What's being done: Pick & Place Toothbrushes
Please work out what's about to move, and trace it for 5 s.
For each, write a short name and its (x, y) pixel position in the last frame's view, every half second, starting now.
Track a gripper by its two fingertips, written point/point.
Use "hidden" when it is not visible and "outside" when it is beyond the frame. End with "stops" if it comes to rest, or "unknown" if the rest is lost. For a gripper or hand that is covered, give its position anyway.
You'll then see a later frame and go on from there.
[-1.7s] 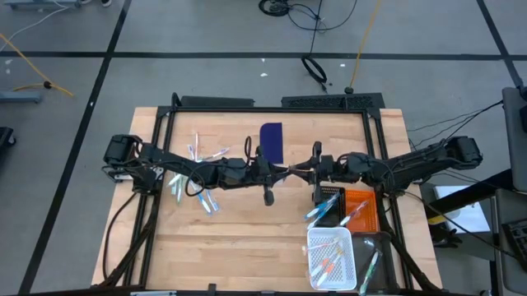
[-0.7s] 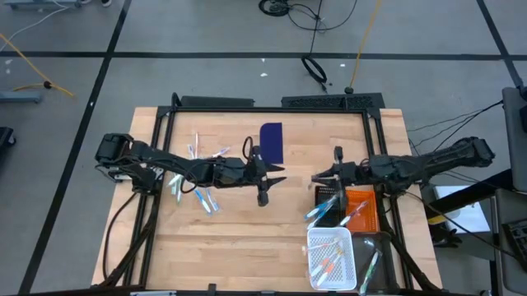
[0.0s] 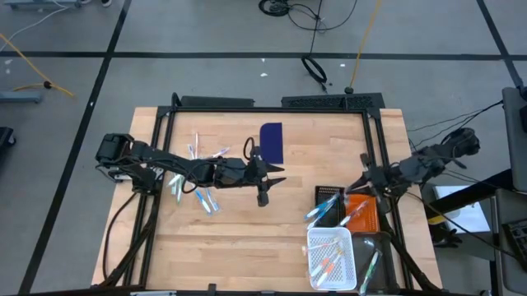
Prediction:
purple wrapped toothbrush: (348, 193) (351, 194) (354, 194) (356, 196) (355, 199) (354, 202) (355, 204) (353, 207) stops
robot's left gripper: (285, 170)/(286, 178) (285, 168)/(287, 177) (285, 166)/(287, 174) (285, 166)/(287, 174) (285, 163)/(287, 171) (285, 163)/(287, 171) (285, 163)/(287, 171) (285, 162)/(287, 169) (285, 162)/(287, 169) (280, 160)/(283, 167) (223, 150)/(228, 155)
robot's right gripper: (345, 192)/(345, 191) (355, 191)/(355, 191) (356, 192)/(356, 191) (355, 196)/(355, 195) (354, 199)/(354, 199) (355, 201)/(354, 200) (357, 207)/(356, 207) (358, 209)/(355, 205) (359, 210)/(353, 203) (336, 211)/(333, 204) (301, 205)/(299, 198)

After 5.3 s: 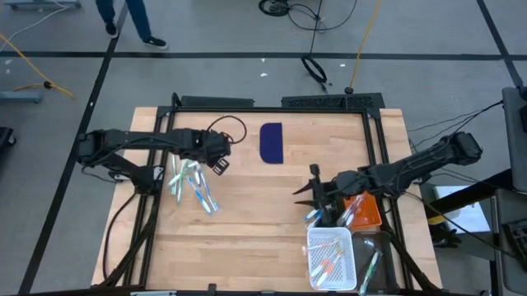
purple wrapped toothbrush: hidden hidden (212, 157) (211, 159) (210, 161) (233, 160) (268, 160) (284, 169) (290, 169) (303, 170) (318, 171)
robot's left gripper: (209, 153)/(215, 158) (202, 157)/(207, 161) (200, 162)/(204, 166) (202, 164)/(202, 164) (210, 161)/(211, 161) (236, 158)/(236, 158) (267, 166)/(267, 166) (284, 173)/(284, 174) (291, 170)/(291, 170) (290, 167)/(292, 173) (288, 166)/(289, 173)
robot's right gripper: (294, 201)/(293, 194) (295, 205)/(293, 198) (295, 205)/(293, 198) (295, 205)/(293, 198) (295, 205)/(293, 198) (293, 200)/(292, 192) (288, 183)/(288, 175) (288, 174)/(288, 166) (288, 172)/(288, 168) (288, 172)/(288, 171) (307, 170)/(307, 169)

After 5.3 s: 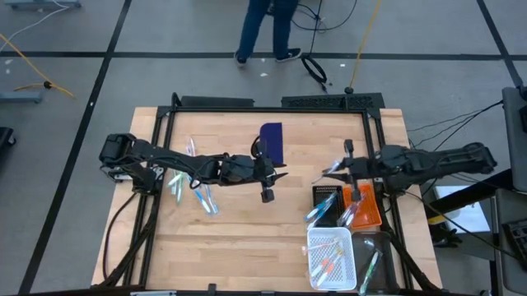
purple wrapped toothbrush: (327, 172) (338, 177) (349, 183) (356, 192) (356, 202) (355, 205) (355, 206) (352, 210) (351, 215) stops
robot's left gripper: (287, 166)/(289, 173) (287, 164)/(289, 171) (287, 163)/(289, 171) (287, 158)/(289, 165) (285, 151)/(288, 157) (285, 148)/(287, 154) (285, 148)/(287, 154) (285, 148)/(287, 155) (285, 148)/(287, 155) (283, 149)/(286, 155) (240, 143)/(244, 147)
robot's right gripper: (322, 173)/(322, 172) (337, 186)/(337, 185) (346, 188)/(346, 187) (359, 193)/(359, 192) (366, 200)/(366, 199) (366, 200)/(366, 199) (368, 201)/(365, 197) (369, 202)/(364, 196) (364, 197)/(360, 191) (332, 191)/(330, 184) (289, 184)/(289, 177)

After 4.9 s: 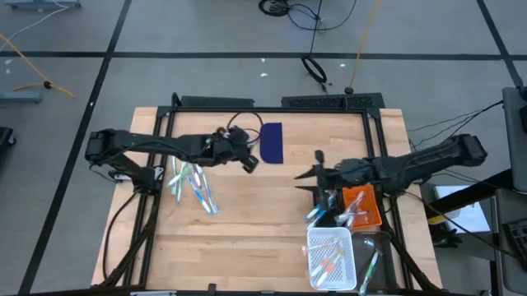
orange wrapped toothbrush: (195, 154) hidden hidden hidden hidden hidden (203, 145) (218, 138) (244, 145) (257, 157) (259, 162)
green wrapped toothbrush: (183, 173) (183, 173) (183, 173) (183, 173) (183, 173) (186, 173) (190, 162) hidden (231, 165) (236, 171) (238, 176)
robot's left gripper: (249, 143)/(254, 147) (208, 147)/(214, 150) (192, 157)/(198, 160) (192, 162)/(198, 164) (195, 163)/(201, 163) (200, 163)/(200, 163) (203, 155)/(203, 155) (215, 147)/(216, 147) (235, 154)/(235, 155) (245, 169)/(245, 169) (247, 174)/(247, 174)
robot's right gripper: (295, 186)/(295, 179) (280, 180)/(280, 173) (280, 182)/(280, 176) (280, 183)/(280, 177) (282, 183)/(282, 177) (282, 183)/(282, 177) (282, 184)/(283, 178) (283, 184)/(283, 178) (281, 174)/(282, 168) (271, 170)/(271, 165) (266, 169)/(265, 164)

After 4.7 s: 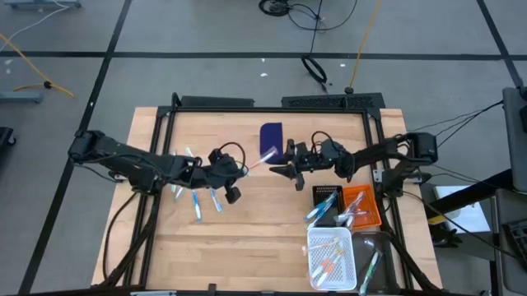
orange wrapped toothbrush: (259, 162) (259, 163) (258, 164) (258, 165) (263, 166) (274, 174) (302, 206) (326, 231) (338, 246) (337, 251) (335, 252)
green wrapped toothbrush: (238, 175) (239, 176) (239, 177) (240, 178) (252, 193) (262, 204) stops
robot's left gripper: (245, 173)/(245, 173) (247, 174)/(247, 174) (247, 176)/(247, 176) (247, 176)/(247, 176) (240, 174)/(240, 175) (233, 170)/(235, 173) (233, 169)/(234, 172) (235, 169)/(236, 172) stops
robot's right gripper: (270, 168)/(269, 163) (265, 168)/(264, 162) (264, 162)/(263, 157) (262, 164)/(262, 163) (262, 166)/(262, 165) (272, 174)/(271, 174) (305, 204)/(304, 203) (333, 231)/(332, 230) (349, 247)/(349, 246) (348, 248)/(347, 247) (347, 249)/(344, 245)

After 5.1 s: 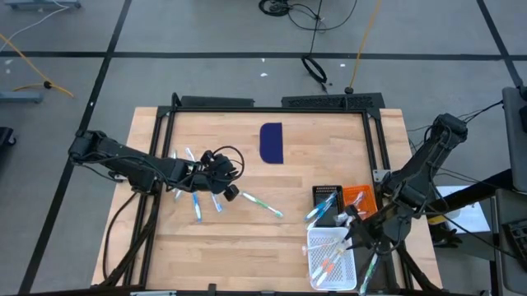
orange wrapped toothbrush: (335, 252) (332, 254) (328, 247) (324, 237) stops
robot's left gripper: (237, 169)/(239, 172) (237, 169)/(239, 172) (237, 169)/(239, 172) (248, 177)/(250, 180) (259, 192)/(260, 195) (258, 200)/(258, 203) (262, 203)/(262, 206) (253, 207)/(253, 210) (257, 204)/(257, 207) (257, 199)/(256, 207) (254, 196)/(254, 203)
robot's right gripper: (347, 250)/(343, 244) (348, 252)/(342, 242) (347, 253)/(341, 243) (335, 240)/(330, 229) (320, 217)/(318, 206) (317, 212)/(316, 201) stops

